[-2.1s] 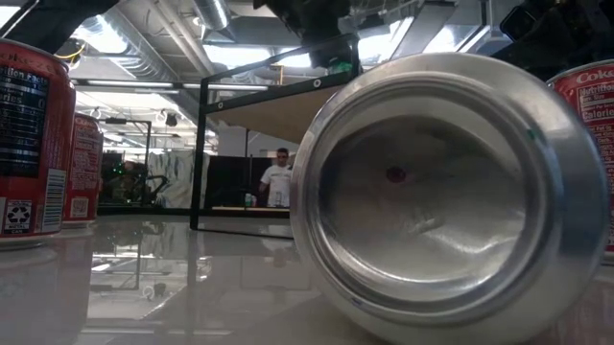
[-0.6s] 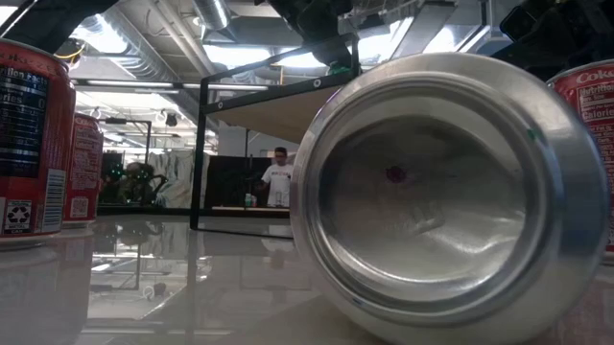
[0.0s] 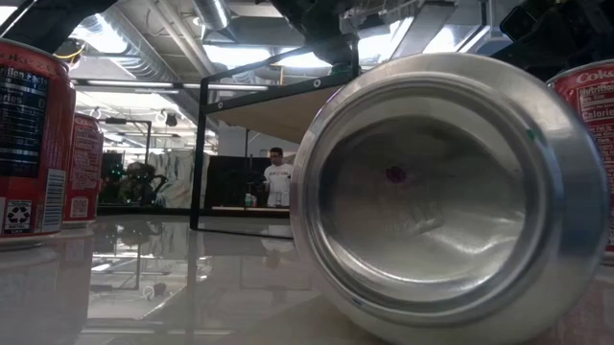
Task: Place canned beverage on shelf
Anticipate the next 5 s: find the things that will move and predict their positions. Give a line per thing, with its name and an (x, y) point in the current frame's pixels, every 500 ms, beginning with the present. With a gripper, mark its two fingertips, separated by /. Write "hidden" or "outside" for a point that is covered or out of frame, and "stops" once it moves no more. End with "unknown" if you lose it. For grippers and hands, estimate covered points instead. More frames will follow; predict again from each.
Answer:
robot's left gripper: (354, 69)/(354, 61) (352, 26)/(357, 22) (327, 49)/(343, 38) (311, 89)/(332, 92) (280, 79)/(300, 78) (307, 88)/(329, 74) (325, 100)/(348, 84) (321, 113)/(344, 101) (324, 114)/(345, 100) (328, 114)/(348, 102) (338, 119)/(359, 108)

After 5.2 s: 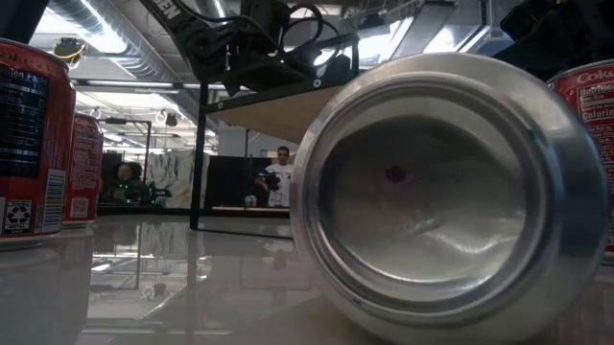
robot's left gripper: (340, 116)/(361, 104) (334, 118)/(355, 108) (334, 120)/(354, 110) (337, 118)/(356, 106) (335, 116)/(354, 105) (337, 106)/(356, 95) (338, 107)/(357, 95) (346, 123)/(365, 112) (341, 121)/(360, 110) (340, 105)/(358, 93) (295, 64)/(309, 49)
robot's right gripper: (488, 66)/(458, 95) (479, 74)/(456, 99) (478, 74)/(456, 99) (478, 74)/(456, 99) (478, 74)/(456, 99) (478, 74)/(456, 99) (478, 74)/(456, 99) (478, 74)/(456, 99) (478, 74)/(456, 99) (480, 70)/(457, 98) (495, 53)/(469, 86)

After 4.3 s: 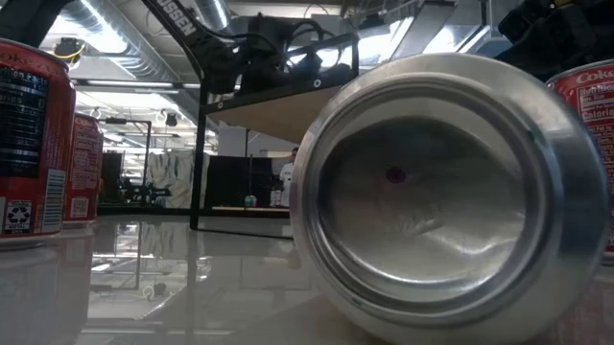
robot's left gripper: (346, 116)/(365, 104) (317, 86)/(334, 72) (262, 31)/(272, 11) (255, 13)/outside (254, 7)/outside stops
robot's right gripper: (479, 74)/(456, 99) (482, 65)/(458, 95) (501, 25)/(473, 66) (499, 3)/(462, 54) (509, 38)/(464, 78) (509, 66)/(463, 102) (504, 105)/(461, 132) (508, 145)/(466, 161) (503, 153)/(470, 164) (522, 97)/(482, 121) outside/(454, 29)

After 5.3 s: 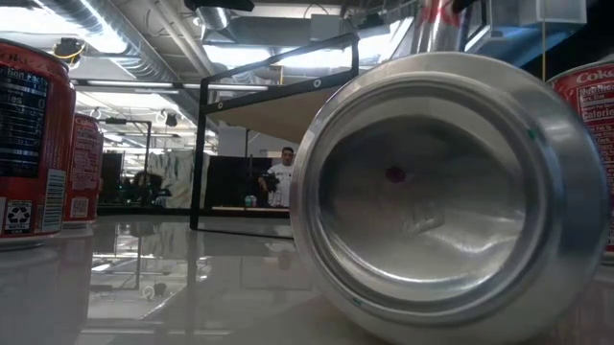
silver Diet Coke can: (441, 29) (411, 61) (402, 79) (401, 80) stops
robot's left gripper: (254, 7)/outside (255, 7)/outside (255, 7)/outside (255, 7)/outside (255, 7)/outside (255, 7)/outside (255, 7)/outside (255, 7)/outside (255, 7)/outside (255, 1)/outside outside
robot's right gripper: (453, 11)/(429, 34) (415, 55)/(402, 69) (410, 71)/(399, 84) (410, 74)/(400, 86) (407, 75)/(397, 87) (407, 75)/(397, 87) (409, 75)/(397, 89) (410, 74)/(396, 90) (409, 50)/(396, 69) (436, 10)/(416, 37) outside/(440, 28)

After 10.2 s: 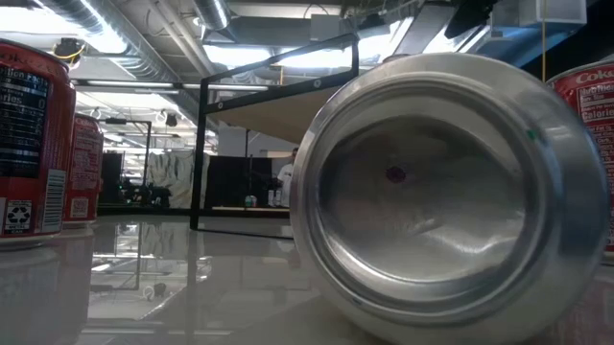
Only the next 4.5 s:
robot's right gripper: (485, 4)/(449, 38) (486, 5)/(449, 38) (490, 7)/(452, 40) (490, 8)/(452, 40) (490, 8)/(452, 40) (490, 8)/(452, 40) (490, 8)/(452, 40) (490, 8)/(452, 40) (490, 8)/(452, 40) (497, 12)/(456, 43)

